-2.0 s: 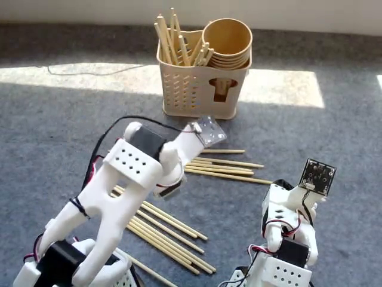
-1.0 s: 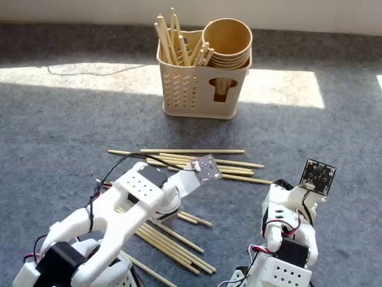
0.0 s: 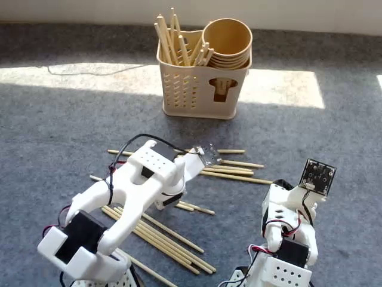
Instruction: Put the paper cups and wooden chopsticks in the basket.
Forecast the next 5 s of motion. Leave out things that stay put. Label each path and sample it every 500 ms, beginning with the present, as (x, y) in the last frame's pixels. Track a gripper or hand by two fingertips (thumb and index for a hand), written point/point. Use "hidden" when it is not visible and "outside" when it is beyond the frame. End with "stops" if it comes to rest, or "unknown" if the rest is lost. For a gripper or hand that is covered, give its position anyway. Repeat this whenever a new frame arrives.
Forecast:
wooden chopstick: (152, 194) (153, 194) (153, 193) (155, 194) (160, 197) (161, 196) stops
wooden chopstick: (143, 193) (142, 193) (142, 193) (147, 193) (159, 196) (165, 195) stops
wooden chopstick: (152, 220) (152, 220) (152, 220) (152, 222) (150, 229) stops
wooden chopstick: (143, 232) (143, 232) (143, 232) (142, 233) (139, 239) stops
wooden chopstick: (150, 241) (150, 241) (150, 241) (150, 242) (146, 248) stops
left gripper: (154, 190)/(160, 203) (154, 190)/(160, 203) (154, 191)/(161, 202) (160, 188)/(167, 200) (161, 188)/(168, 198) (162, 186)/(169, 198) (163, 185)/(171, 199) (168, 186)/(175, 200) (166, 188)/(173, 200) stops

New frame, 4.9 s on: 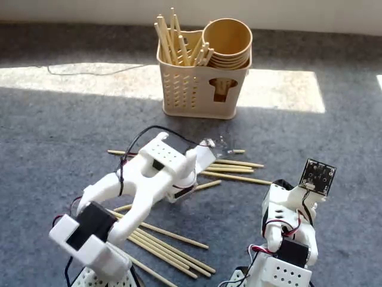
wooden chopstick: (162, 197) (165, 198) (158, 193) (180, 112) (170, 30) (168, 29) (169, 42) (169, 59) stops
wooden chopstick: (167, 194) (167, 197) (159, 192) (181, 112) hidden (171, 33) (171, 47) (171, 61) stops
left gripper: (163, 187)/(171, 200) (169, 193)/(173, 199) (169, 185)/(173, 190) (181, 110)/(184, 113) (173, 0)/(180, 0) (167, 0)/(173, 0) (162, 8)/(178, 8) (147, 57)/(165, 62) (149, 124)/(164, 132) (155, 184)/(164, 197) (159, 220)/(161, 235)

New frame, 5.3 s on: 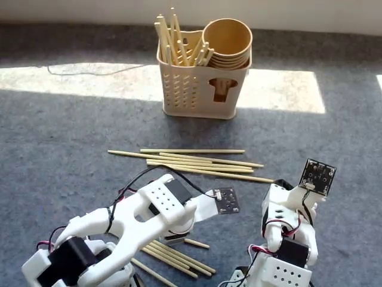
wooden chopstick: (150, 229) (150, 228) (149, 226) (149, 226) (150, 227) (150, 227) (152, 226) (154, 207) (167, 164) hidden (189, 38)
wooden chopstick: (162, 245) (161, 248) (160, 251) (160, 251) (160, 251) (160, 251) (159, 259) stops
wooden chopstick: (159, 248) (158, 250) (157, 253) (157, 253) (157, 253) (157, 253) (156, 260) (155, 263) stops
wooden chopstick: (138, 241) (136, 245) (135, 249) (135, 249) (135, 249) (135, 249) (133, 260) stops
wooden chopstick: (146, 249) (144, 252) (142, 255) (142, 255) (142, 255) (142, 255) (141, 266) stops
left gripper: (158, 226)/(160, 239) (157, 214)/(161, 227) (156, 202)/(161, 215) (156, 214)/(160, 228) (156, 215)/(160, 228) (162, 222)/(164, 237) (167, 218)/(169, 227) (168, 201)/(170, 206) (170, 148)/(173, 152) (180, 84)/(184, 87) (196, 27)/(201, 28)

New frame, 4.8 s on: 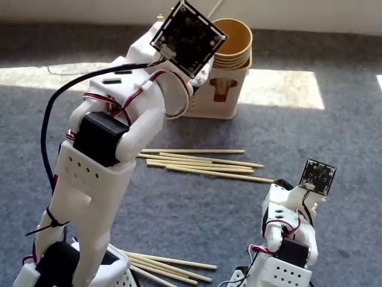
wooden chopstick: (182, 53) (200, 15) (167, 18) (174, 42) (179, 65) stops
left gripper: (185, 45)/(189, 47) (213, 0)/(218, 0) (168, 0)/(173, 0) (154, 7)/(171, 8) (127, 43)/(138, 44) (116, 80)/(123, 80) (114, 114)/(118, 114) (117, 144)/(120, 144) (117, 173)/(121, 173) (113, 207)/(118, 208) (113, 208)/(118, 209)
right gripper: (283, 181)/(294, 185) (283, 181)/(294, 185) (283, 181)/(294, 185) (283, 181)/(294, 185) (283, 181)/(294, 185) (283, 181)/(294, 185) (283, 181)/(294, 185) (283, 181)/(294, 185) (283, 181)/(294, 185) (288, 177)/(298, 181) (302, 175)/(308, 178)

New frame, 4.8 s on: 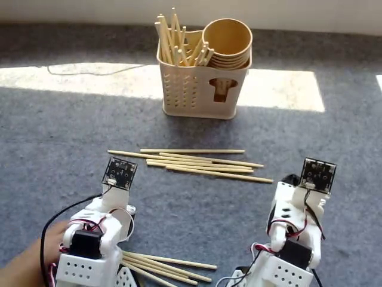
wooden chopstick: (159, 259) (160, 249) (129, 211) (110, 186) (107, 182) stops
wooden chopstick: (155, 263) (160, 255) (133, 215) (121, 189) (119, 185) stops
wooden chopstick: (133, 260) (138, 249) (112, 217) (121, 195) (125, 191) stops
wooden chopstick: (141, 266) (145, 256) (122, 221) (130, 199) (134, 196) stops
wooden chopstick: (125, 264) (137, 258) (138, 233) (140, 223) stops
right gripper: (294, 175)/(301, 178) (313, 176)/(318, 179) (319, 174)/(324, 177) (324, 160)/(328, 162) (277, 151)/(287, 150) (220, 178)/(233, 171) (189, 231)/(199, 219) (192, 244)/(200, 233) (194, 248)/(200, 238) (195, 249)/(200, 241) (197, 249)/(202, 241)
hand on the left: (84, 254)/(93, 234) (96, 244)/(105, 226) (84, 233)/(93, 212) (54, 227)/(47, 188) outside outside outside outside outside outside outside

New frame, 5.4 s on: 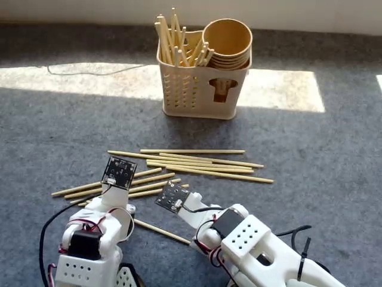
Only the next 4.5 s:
wooden chopstick: (140, 223) (140, 223) (140, 223) (140, 223) (140, 223) (140, 223) (146, 217) (152, 210) (162, 192) (169, 123)
left gripper: (113, 207)/(117, 208) (85, 200)/(92, 200) (58, 193)/(67, 191) (44, 192)/(56, 189) (41, 196)/(53, 191) stops
right gripper: (202, 245)/(208, 236) (199, 240)/(207, 229) (197, 234)/(205, 223) (174, 229)/(182, 217) (138, 224)/(146, 211) (131, 225)/(136, 214) (139, 218)/(143, 210) (146, 211)/(150, 205) (158, 191)/(162, 188) (166, 121)/(171, 119)

